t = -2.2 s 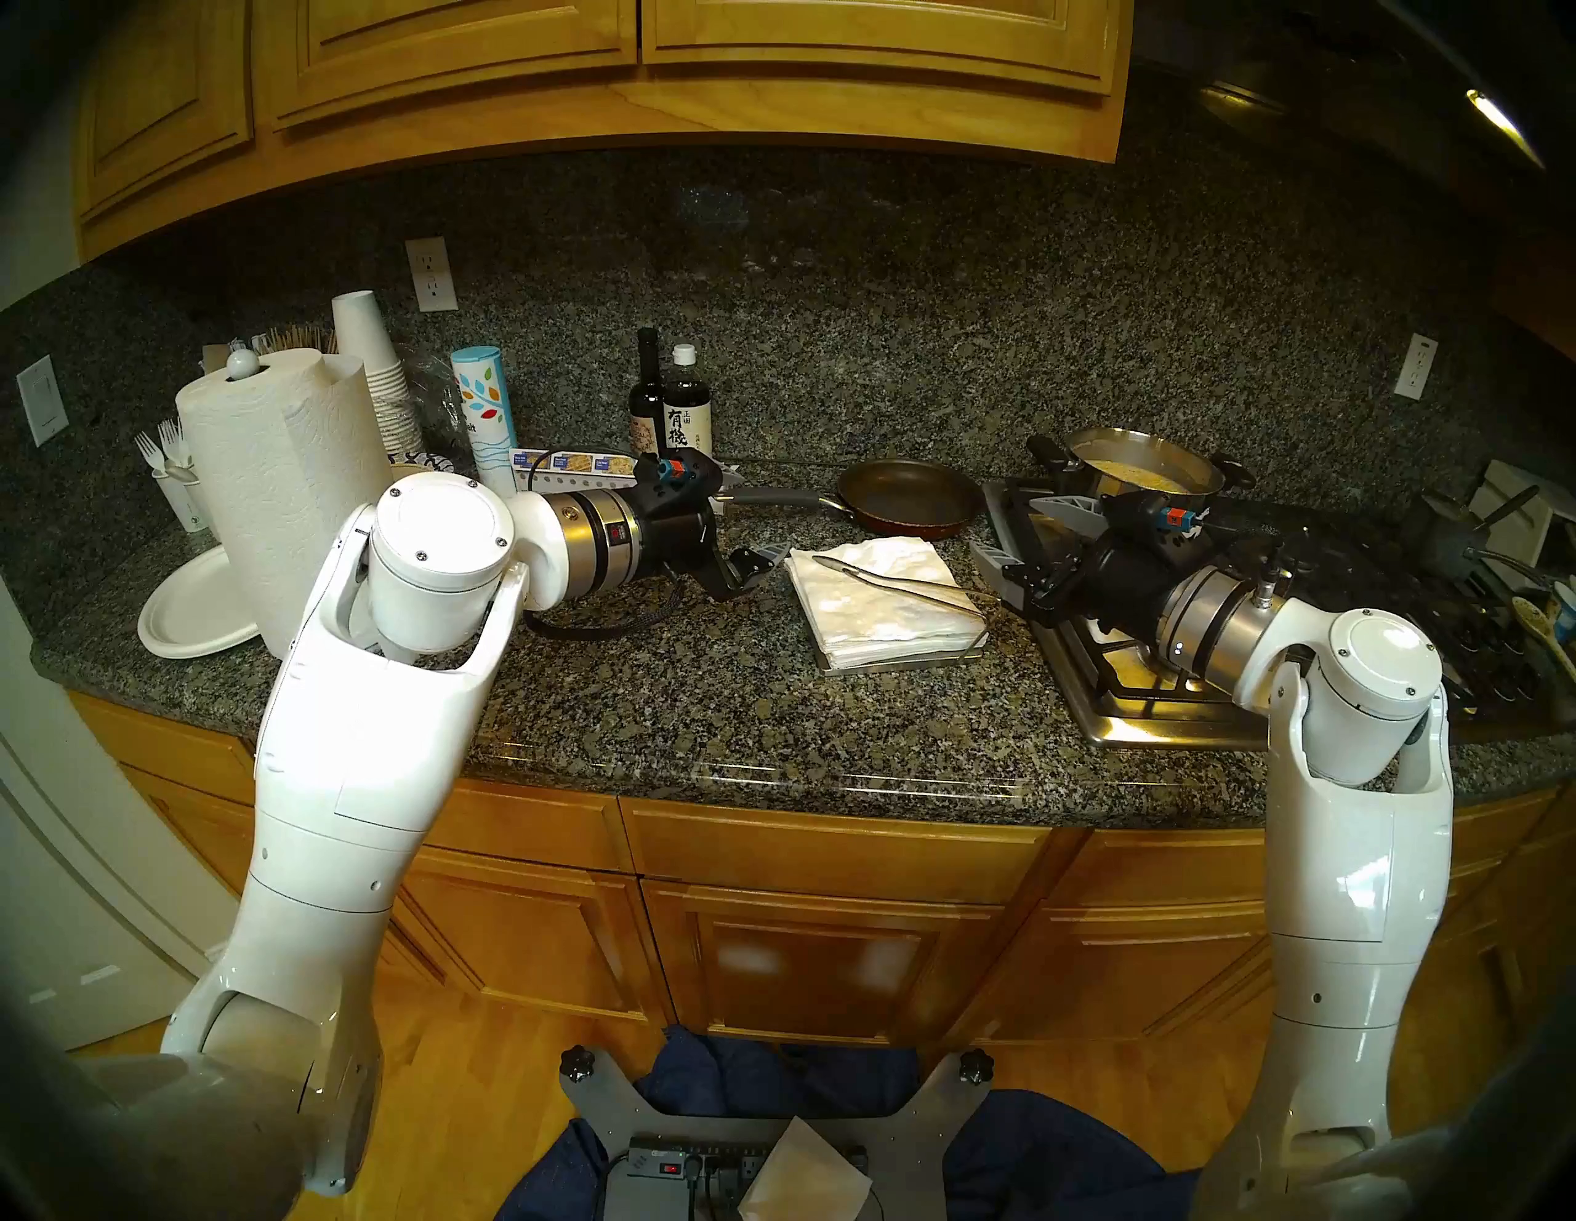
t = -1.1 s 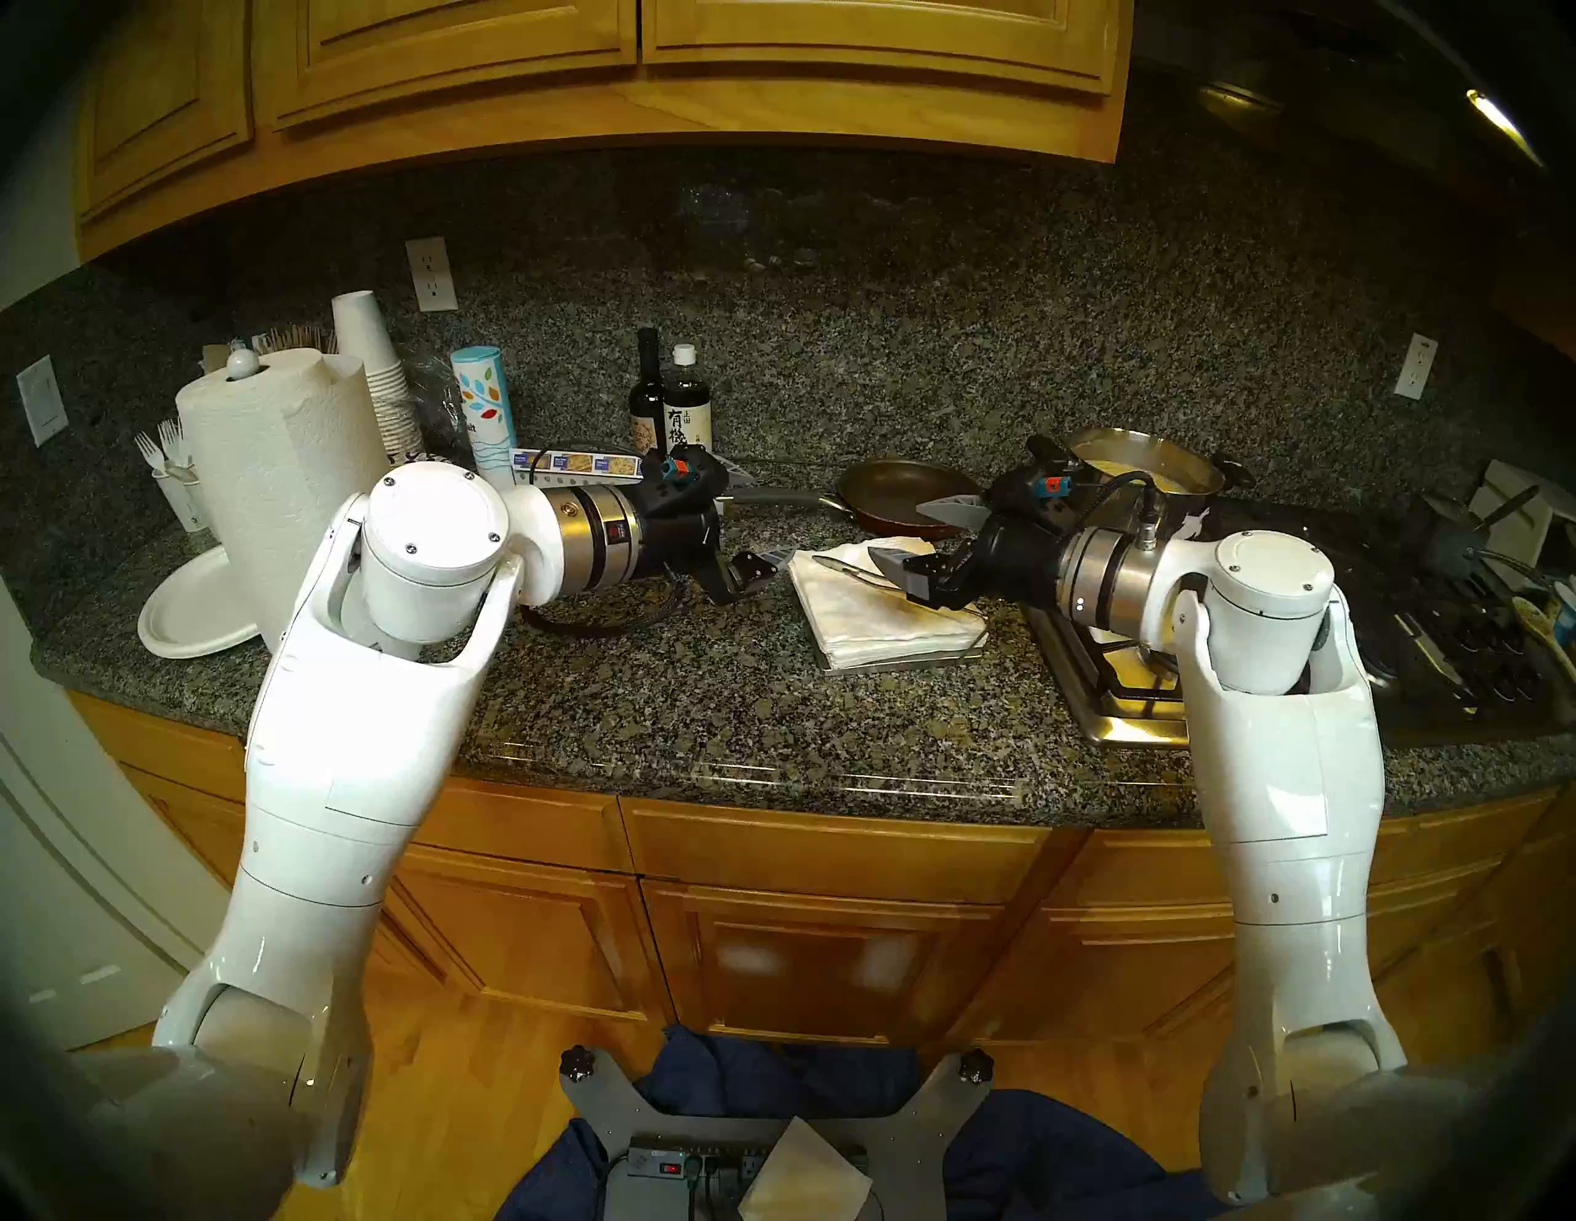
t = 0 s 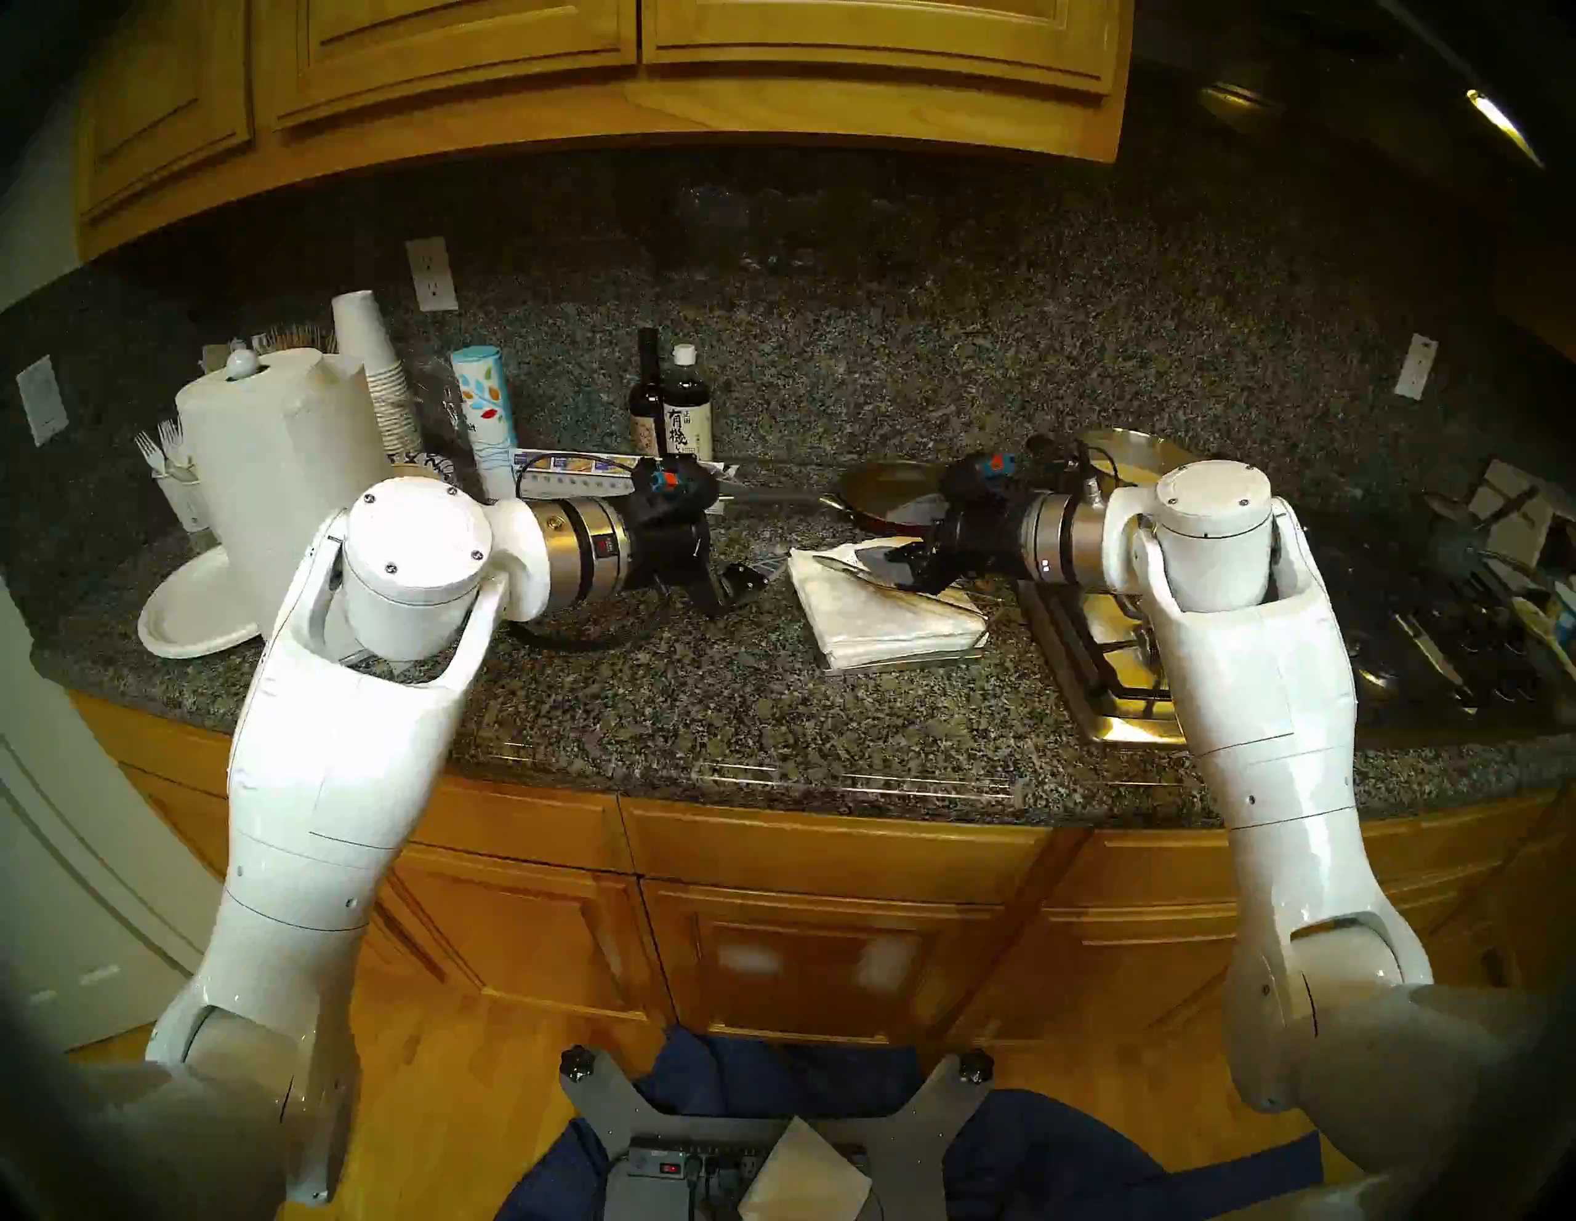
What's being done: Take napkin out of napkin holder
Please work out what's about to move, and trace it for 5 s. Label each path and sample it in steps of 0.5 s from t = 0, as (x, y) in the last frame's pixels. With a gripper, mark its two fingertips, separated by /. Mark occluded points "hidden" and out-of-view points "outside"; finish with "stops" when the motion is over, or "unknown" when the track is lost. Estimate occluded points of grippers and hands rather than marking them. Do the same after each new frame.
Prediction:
robot's left gripper: (716, 486)/(758, 560) (781, 514)/(815, 589) (792, 495)/(829, 565) (793, 477)/(833, 546) (805, 512)/(831, 562) (809, 520)/(834, 569) (806, 537)/(828, 577) stops
robot's right gripper: (921, 517)/(892, 554) (981, 487)/(945, 526) (1002, 506)/(961, 545) (1007, 500)/(961, 542) (1016, 490)/(969, 532) (1025, 485)/(977, 527) stops

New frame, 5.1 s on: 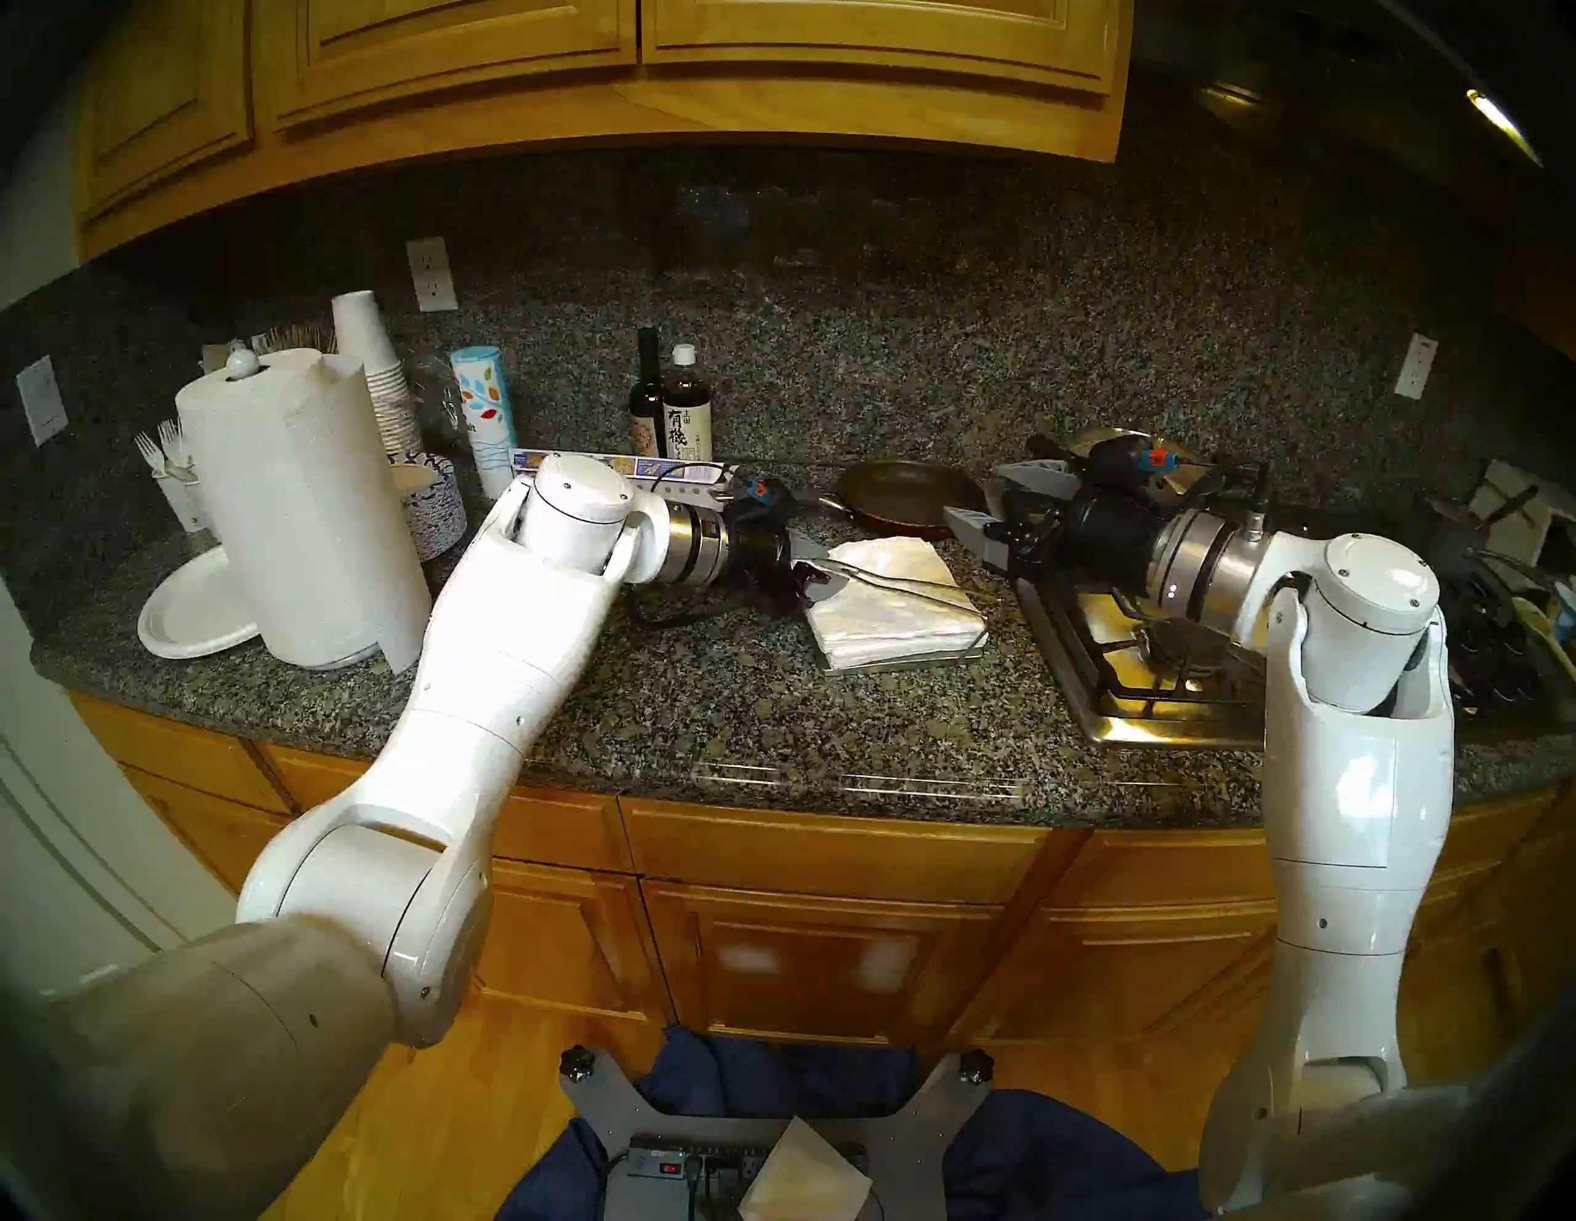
metal wire arm of napkin holder: (899, 583) (899, 583) (899, 583) (899, 583) (899, 583) (899, 583) (903, 580) (919, 576) (930, 577) (914, 586) (914, 586)
robot's left gripper: (805, 546)/(826, 575) (807, 544)/(827, 573) (812, 550)/(827, 572) (823, 550)/(833, 567) (807, 540)/(829, 574) (805, 554)/(818, 575) (809, 550)/(820, 569) (819, 531)/(828, 546) (846, 511)/(847, 513) (848, 517)/(850, 520) (819, 545)/(831, 567)
robot's right gripper: (1039, 483)/(988, 524) (1044, 482)/(993, 523) (1048, 482)/(996, 523) (1050, 483)/(999, 524) (1055, 486)/(1003, 527) (1054, 486)/(1002, 527) (1053, 486)/(1001, 527) (1049, 493)/(997, 533) (1026, 521)/(977, 563) (1016, 536)/(968, 583) (1019, 534)/(971, 579)

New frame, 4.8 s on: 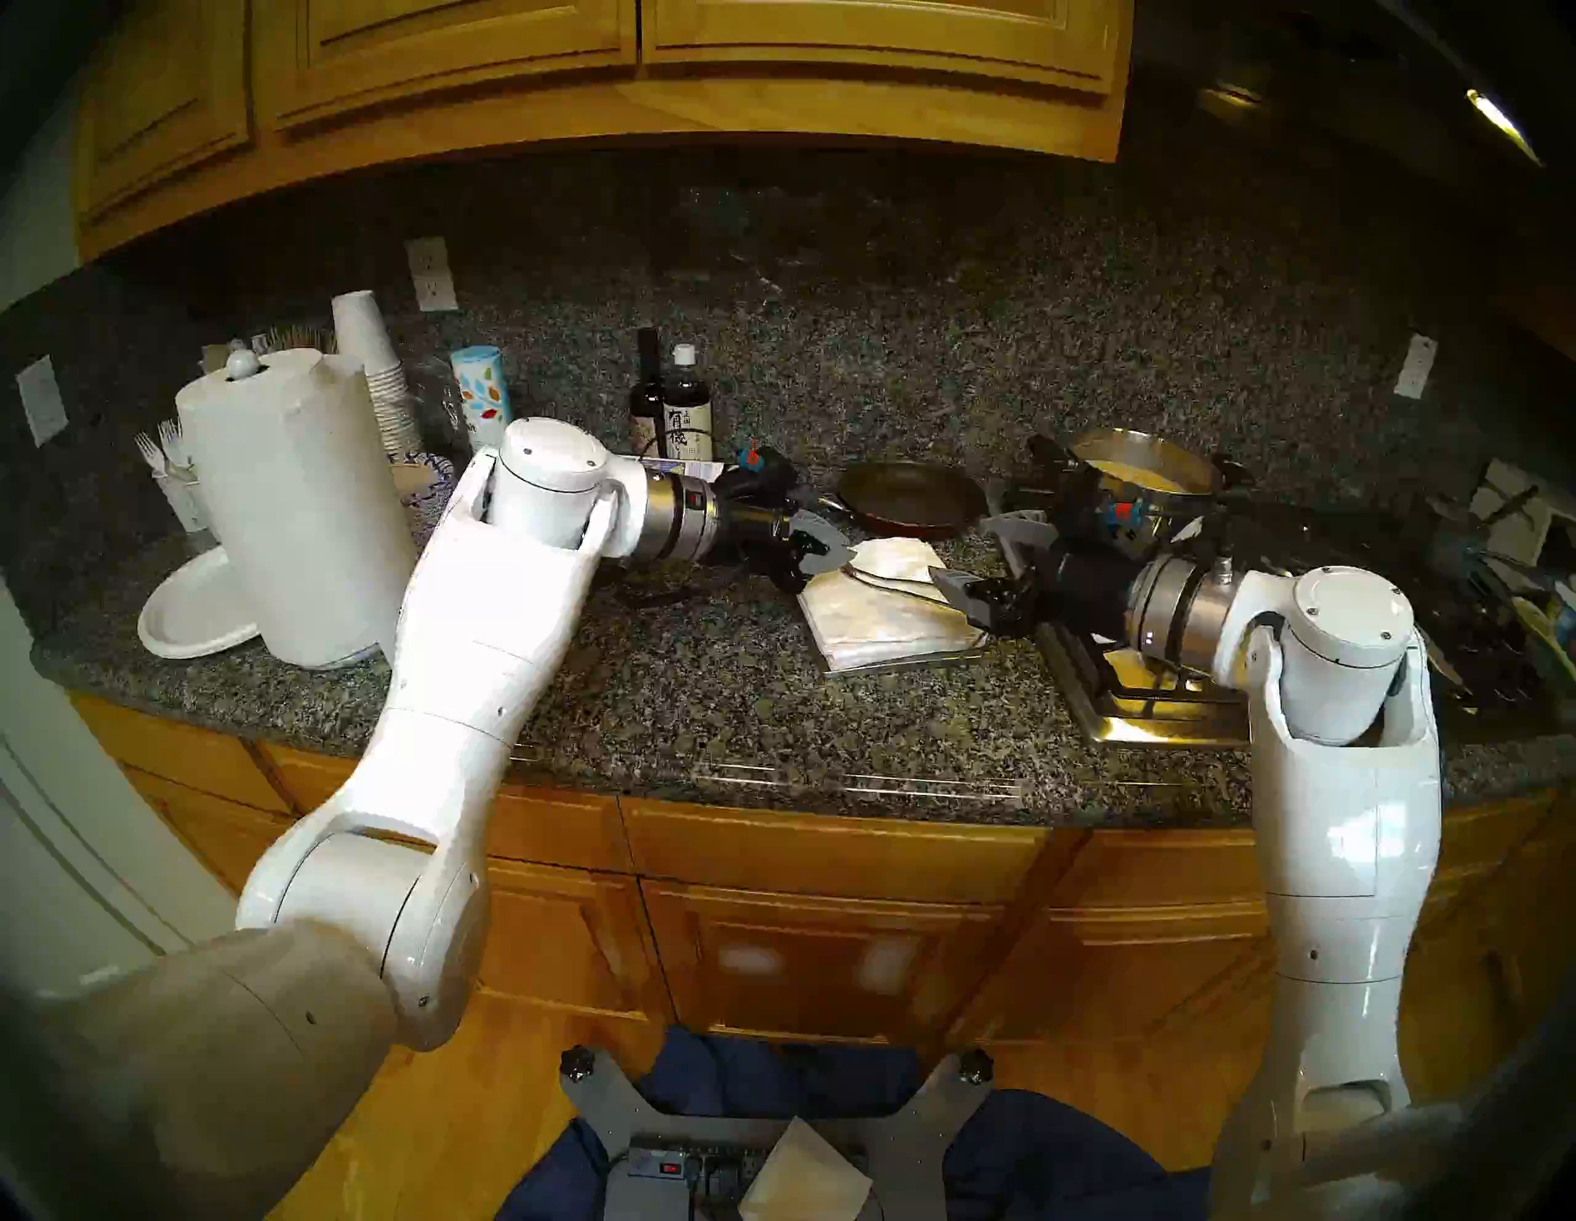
robot's left gripper: (818, 528)/(829, 548) (820, 555)/(831, 577) (818, 542)/(833, 576) (836, 540)/(848, 582) (837, 542)/(847, 587) (835, 535)/(844, 579) (842, 518)/(850, 567) (840, 526)/(844, 576) (845, 527)/(847, 577) (849, 520)/(851, 573) (856, 509)/(859, 562)

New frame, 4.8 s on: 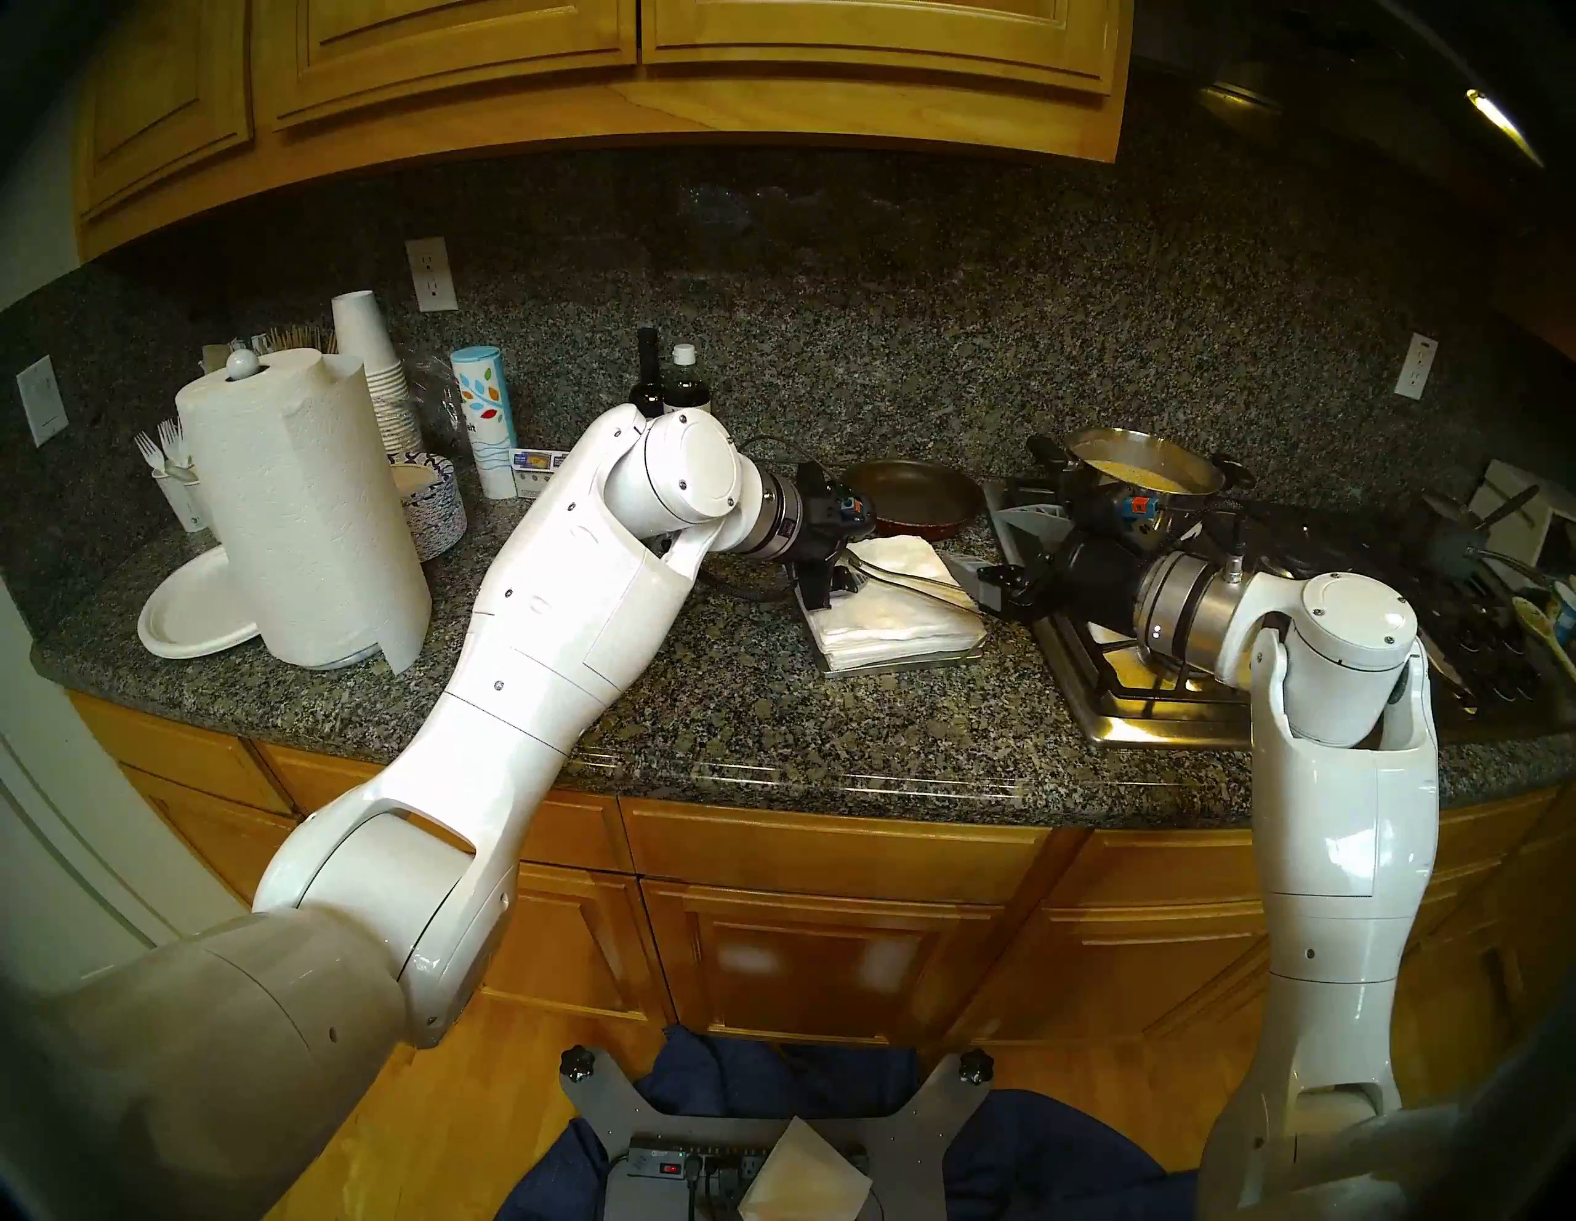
metal wire arm of napkin holder: (916, 581) (928, 572) (941, 566) (958, 559) (985, 549) (1011, 547) stops
robot's left gripper: (852, 515)/(854, 569) (862, 493)/(868, 551) (880, 477)/(889, 534) (902, 456)/(914, 515) (943, 451)/(956, 512) (977, 445)/(991, 510) (927, 435)/(944, 500) (829, 418)/(848, 486) (805, 485)/(816, 552) (814, 526)/(818, 586) (834, 549)/(837, 600)
robot's right gripper: (1035, 527)/(984, 567) (1034, 528)/(984, 568) (1038, 528)/(987, 568) (1099, 501)/(1043, 538) (1175, 471)/(1113, 504) (1205, 464)/(1142, 495) (1190, 457)/(1128, 490) (1097, 456)/(1042, 496) (1079, 451)/(1025, 488) stops

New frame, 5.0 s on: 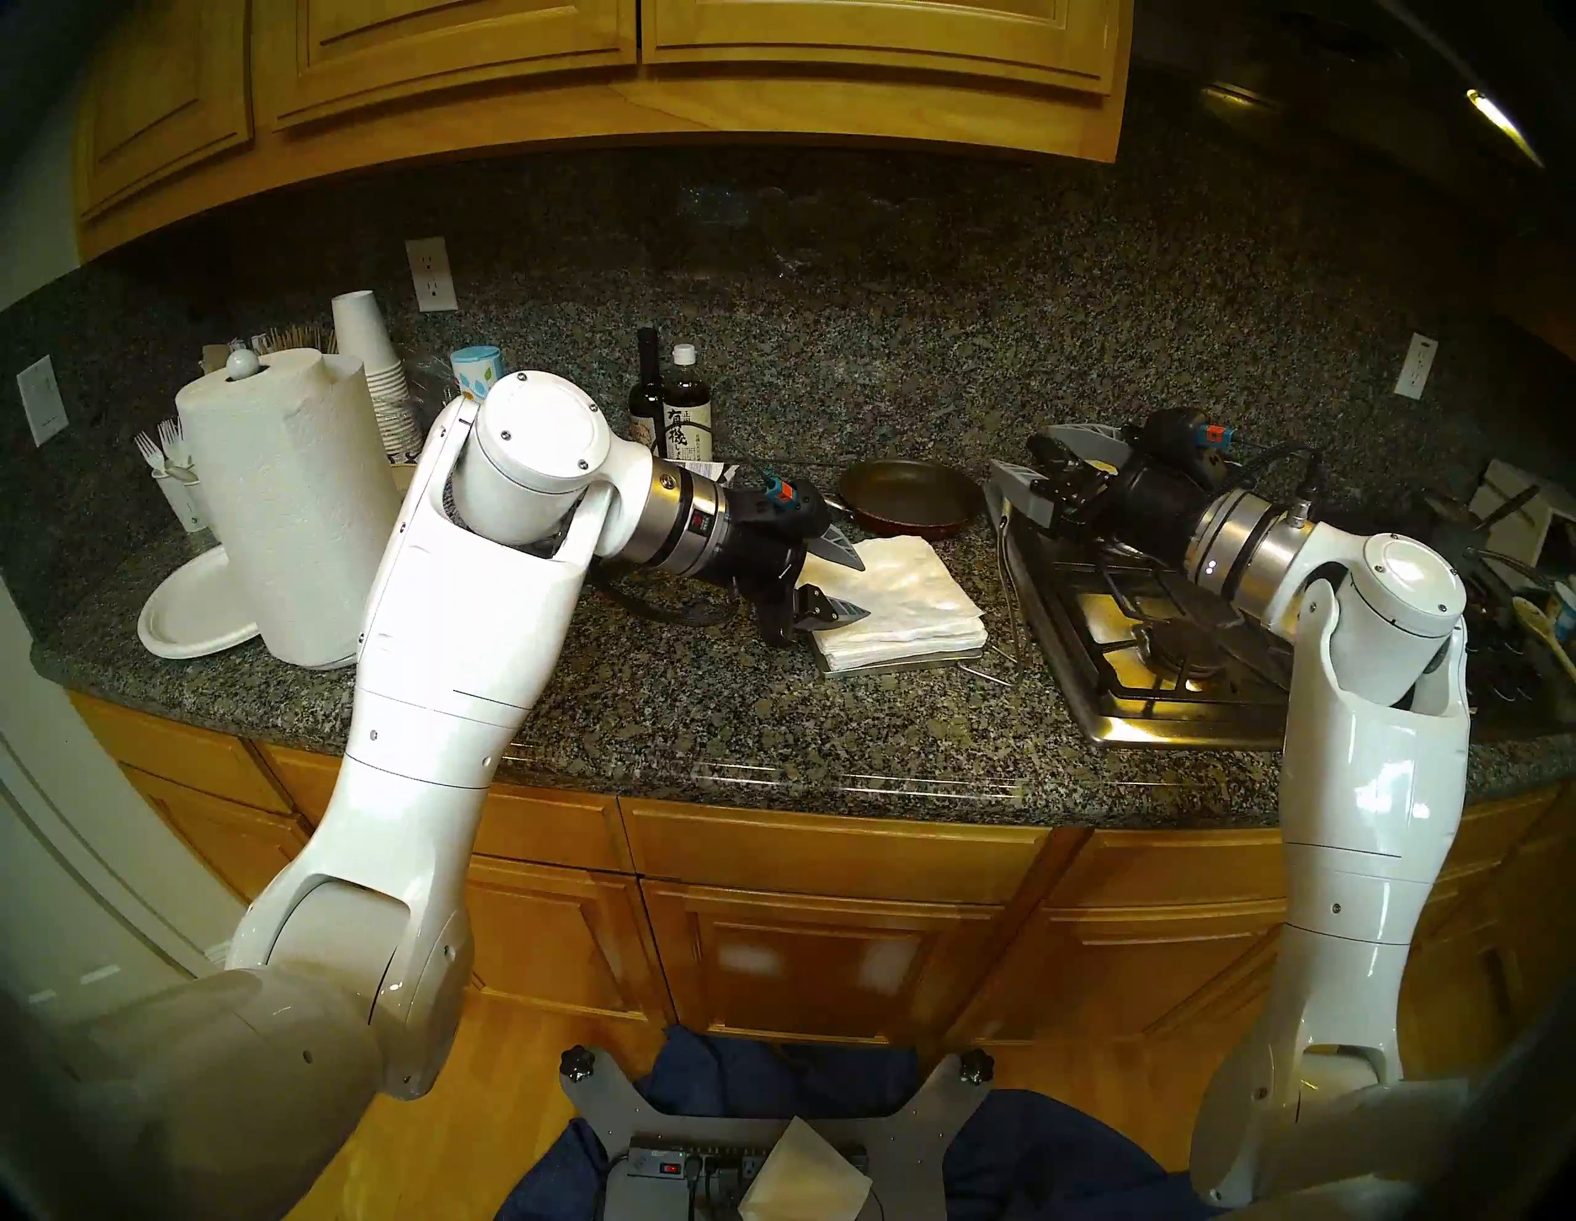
white paper napkin: (884, 596) (884, 596) (884, 596) (884, 596) (884, 596) (884, 596) (871, 589) (850, 577) (829, 566) (778, 576) (722, 597)
robot's left gripper: (834, 549)/(837, 600) (833, 580)/(835, 630) (828, 593)/(830, 634) (831, 584)/(834, 626) (830, 583)/(834, 627) (830, 588)/(832, 624) (829, 591)/(830, 619) (822, 576)/(822, 590) (764, 556)/(764, 559) (696, 565)/(697, 568) (637, 604)/(637, 607)
robot's right gripper: (1088, 446)/(1034, 481) (1095, 445)/(1041, 480) (1106, 446)/(1051, 479) (1113, 449)/(1058, 482) (1118, 451)/(1063, 484) (1118, 451)/(1064, 484) (1119, 451)/(1065, 484) (1121, 450)/(1065, 483) (1123, 448)/(1068, 481) (1121, 449)/(1066, 482) (1106, 449)/(1052, 482)

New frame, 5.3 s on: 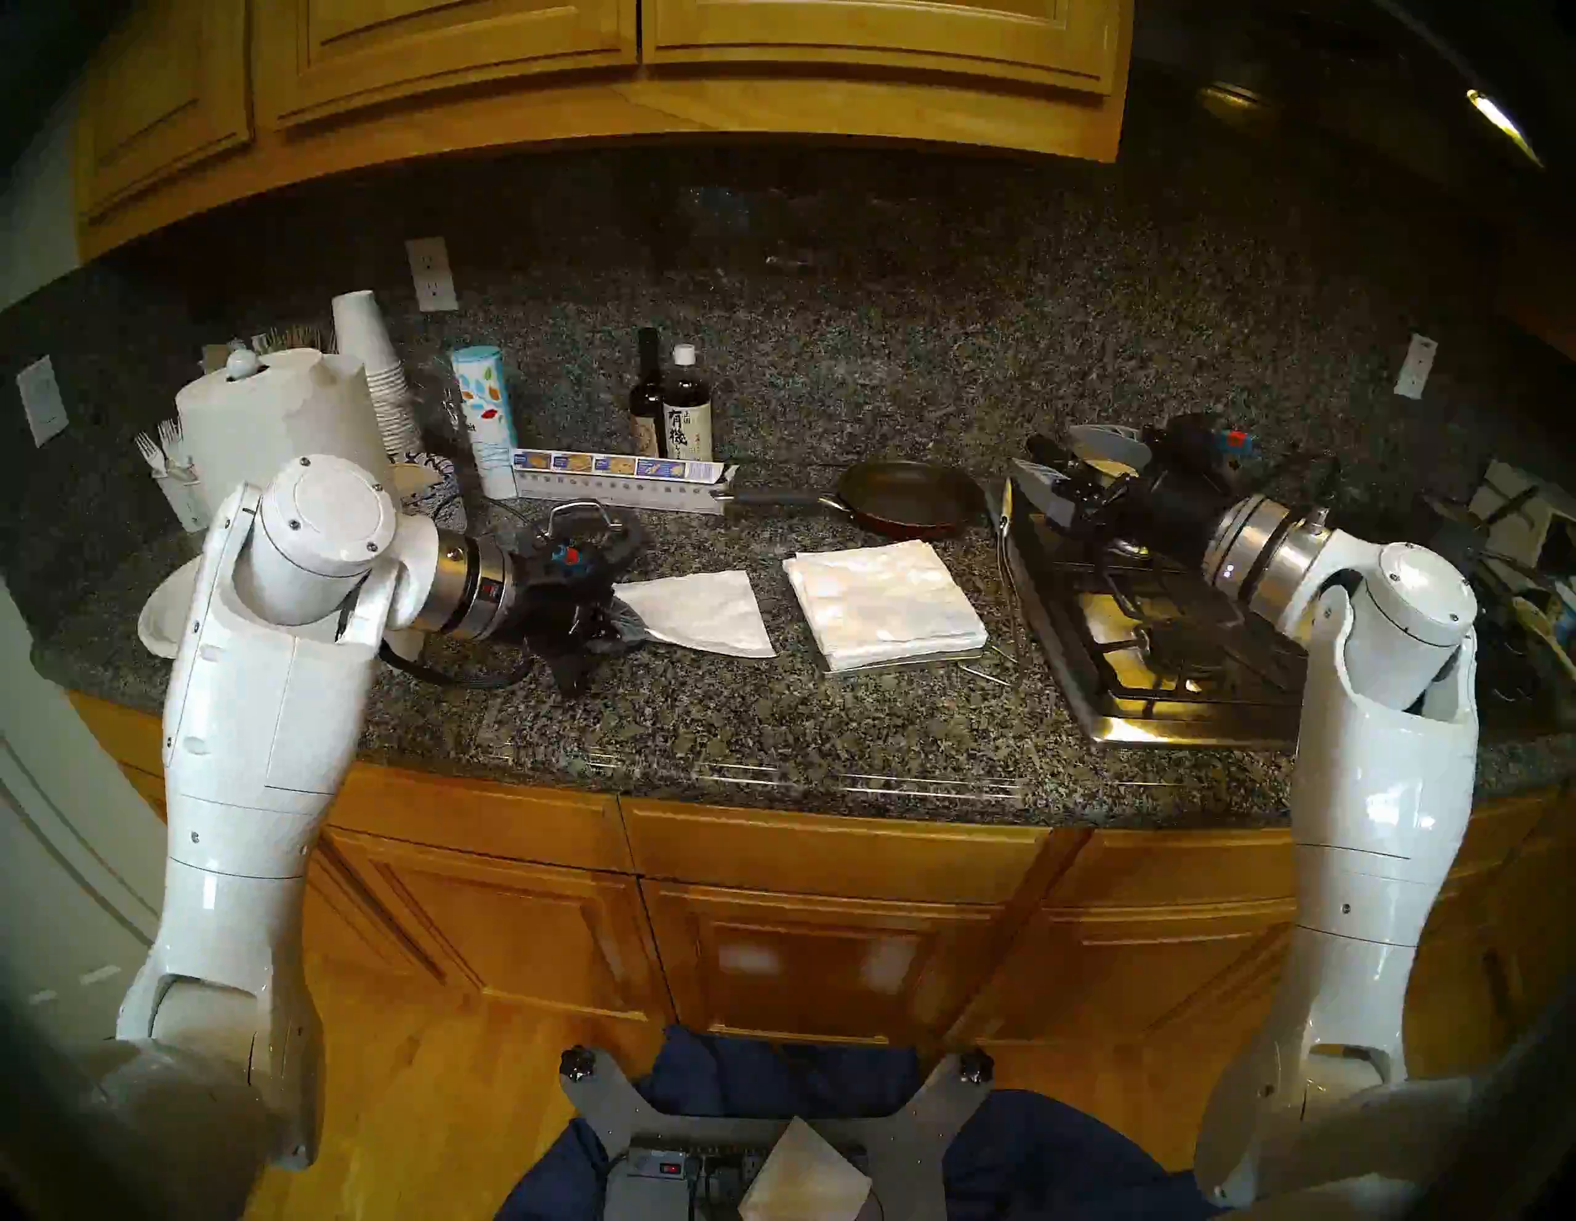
metal wire arm of napkin holder: (1007, 549) (1007, 549) (1007, 549) (1007, 549) (1007, 549) (1007, 549) (999, 549) (928, 577) (911, 583) stops
robot's left gripper: (619, 621)/(619, 624) (600, 566)/(609, 644) (619, 465)/(640, 545) (690, 409)/(726, 480) (722, 379)/(762, 447) (719, 356)/(761, 425) stops
robot's right gripper: (1110, 447)/(1056, 480) (1120, 446)/(1066, 478) (1126, 450)/(1072, 482) (1125, 471)/(1072, 506) (1121, 495)/(1067, 526) (1078, 517)/(1070, 521) (1044, 533)/(1043, 534) (985, 550)/(984, 551) (1008, 499)/(1006, 500) (1049, 464)/(1047, 465) (1067, 453)/(1033, 474)

